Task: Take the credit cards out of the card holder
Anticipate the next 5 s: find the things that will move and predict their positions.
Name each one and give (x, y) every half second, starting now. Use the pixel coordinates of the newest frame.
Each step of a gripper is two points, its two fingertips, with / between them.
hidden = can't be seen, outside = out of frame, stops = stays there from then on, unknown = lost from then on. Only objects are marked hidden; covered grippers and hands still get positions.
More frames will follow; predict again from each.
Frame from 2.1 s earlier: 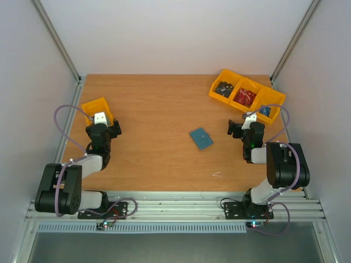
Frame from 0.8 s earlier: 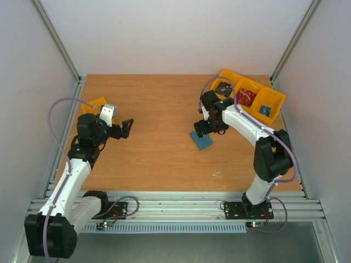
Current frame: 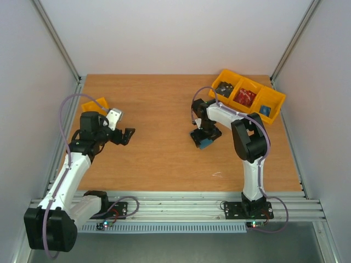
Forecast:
blue card holder: (201, 138) (199, 135) (173, 105) (153, 102) (147, 102) (145, 102) (143, 103) (143, 104) (143, 104) (144, 106) (146, 109)
robot's left gripper: (117, 121)/(134, 130) (114, 119)/(132, 125) (133, 101)/(146, 106) (136, 95)/(146, 105) (138, 97)/(145, 102) (142, 100)/(143, 101) (137, 99)/(138, 100) (137, 100)/(138, 100) (136, 100)/(138, 101) (136, 101)/(138, 101) (141, 106)/(142, 106)
robot's right gripper: (198, 149)/(209, 139) (197, 144)/(205, 136) (173, 120)/(181, 109) (149, 118)/(156, 105) (147, 120)/(154, 105) (147, 124)/(156, 103) (153, 104)/(160, 91) (144, 108)/(148, 100) (146, 104)/(149, 99) (148, 102)/(148, 102) (161, 99)/(161, 99)

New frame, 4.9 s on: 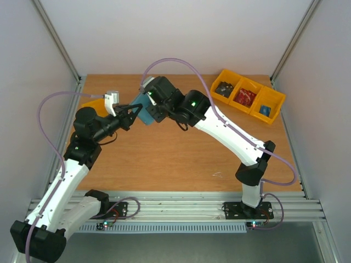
blue card holder: (145, 108) (149, 114) (152, 118) (156, 125) (157, 129) (158, 132) (159, 129) (161, 124) (159, 123) (157, 125) (156, 125)
robot's left gripper: (139, 104)/(140, 105) (145, 112)/(147, 113) (147, 110)/(148, 112) (151, 119)/(152, 121) (152, 122)/(152, 125) (153, 126)/(153, 129) (146, 105)/(155, 123) (144, 107)/(155, 124) (145, 109)/(157, 124) (155, 124)/(156, 125) (149, 122)/(150, 123)
robot's right gripper: (154, 102)/(154, 102) (181, 106)/(183, 102) (164, 123)/(167, 112) (168, 115)/(169, 109) (166, 129)/(166, 118) (161, 129)/(161, 129) (164, 122)/(164, 122) (170, 110)/(170, 110) (166, 109)/(166, 109) (165, 110)/(165, 110) (172, 131)/(177, 112)

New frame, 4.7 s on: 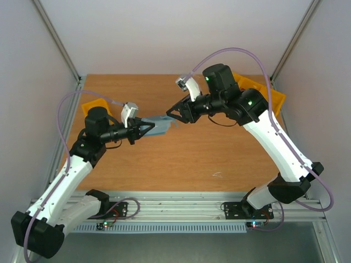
blue card holder: (156, 125) (156, 125) (155, 128) (155, 131) (155, 131) (160, 119) (158, 99) (156, 94) (154, 95) (151, 105) (147, 114)
robot's left gripper: (153, 122)/(153, 123) (150, 122)/(151, 123) (153, 126)/(154, 128) (154, 128)/(155, 129) (154, 128)/(154, 129) (148, 118)/(152, 131) (148, 111)/(152, 127) (152, 111)/(153, 116) (154, 111)/(155, 115) (149, 104)/(150, 105) (128, 120)/(130, 121)
robot's right gripper: (167, 116)/(171, 107) (166, 149)/(166, 122) (172, 135)/(174, 108) (166, 138)/(165, 111) (162, 130)/(162, 125) (168, 122)/(168, 121) (164, 105)/(164, 104) (161, 104)/(161, 103) (158, 106)/(158, 105) (163, 107)/(168, 94) (162, 117)/(169, 103)

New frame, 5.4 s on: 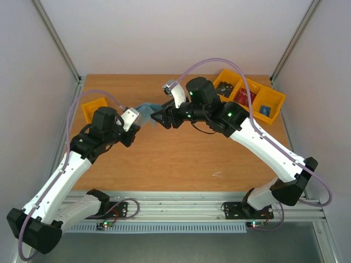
blue card holder: (147, 114) (152, 112) (154, 112) (156, 114) (152, 114) (150, 114) (152, 119) (154, 122) (159, 116) (160, 119) (154, 119)
teal VIP card: hidden (147, 116) (150, 116) (151, 116) hidden hidden hidden (164, 122) (170, 117) (168, 119) (163, 120)
robot's left gripper: (137, 126)/(139, 127) (146, 128)/(147, 129) (148, 126)/(150, 129) (144, 120)/(147, 125) (147, 120)/(148, 122) (127, 116)/(129, 117) (140, 122)/(141, 123) (146, 126)/(147, 127) (124, 109)/(136, 115) (149, 117)/(153, 123) (153, 118)/(155, 124)
robot's right gripper: (152, 119)/(159, 105) (154, 117)/(161, 107) (160, 114)/(160, 114) (159, 119)/(159, 119) (154, 122)/(154, 122) (166, 117)/(171, 106) (162, 128)/(169, 108) (164, 125)/(164, 122) (174, 114)/(174, 114) (166, 121)/(167, 121) (158, 123)/(159, 123)

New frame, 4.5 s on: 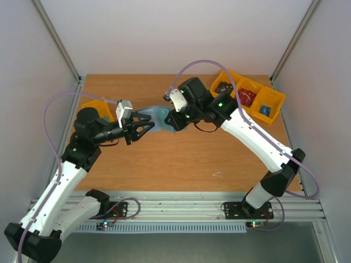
blue card holder: (158, 119) (154, 119) (151, 119) (149, 117) (148, 116) (150, 116) (150, 119) (154, 117) (159, 114) (165, 111) (168, 125)
teal VIP card: (166, 119) (162, 120) (162, 121) (163, 120) (159, 118) (158, 118) (158, 120) (157, 119) (154, 117) (151, 115) (150, 115)
robot's left gripper: (150, 117)/(154, 123) (153, 118)/(155, 124) (153, 119)/(155, 126) (155, 122)/(155, 126) (155, 122)/(155, 122) (154, 122)/(154, 122) (151, 120)/(151, 121) (150, 120)/(150, 120) (148, 119)/(148, 119) (143, 116)/(143, 116) (141, 116)/(141, 116)
robot's right gripper: (165, 122)/(165, 121) (158, 123)/(159, 123) (161, 124)/(161, 124) (162, 124)/(162, 123) (159, 126)/(158, 117) (166, 122)/(165, 121) (166, 123)/(166, 123) (168, 124)/(167, 120) (170, 120)/(170, 120) (180, 115)/(180, 115) (181, 124)/(181, 124)

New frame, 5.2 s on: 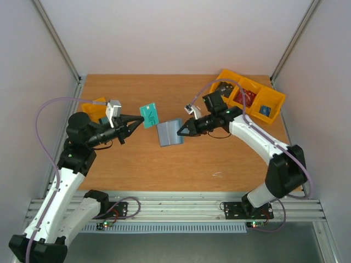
blue card holder: (170, 133) (169, 148) (173, 152) stops
teal VIP card: (149, 115) (149, 112) (149, 112) (151, 115) (152, 117) (157, 108) (165, 95) (165, 92) (162, 93) (155, 96) (143, 101)
robot's left gripper: (142, 117)/(142, 117) (142, 115)/(142, 115) (142, 115)/(142, 115) (144, 117)/(144, 117) (145, 119)/(145, 119) (141, 114)/(143, 117) (144, 111)/(149, 122) (160, 105)/(160, 112) (158, 101)/(159, 104) (156, 99)/(156, 99) (125, 110)/(125, 110)
robot's right gripper: (178, 134)/(178, 134) (178, 147)/(178, 147) (187, 151)/(192, 151) (186, 118)/(191, 111) (159, 123)/(159, 115) (158, 116)/(158, 116) (169, 96)/(169, 96) (167, 94)/(167, 94) (163, 96)/(163, 96) (162, 96)/(167, 96) (184, 96)/(200, 93)

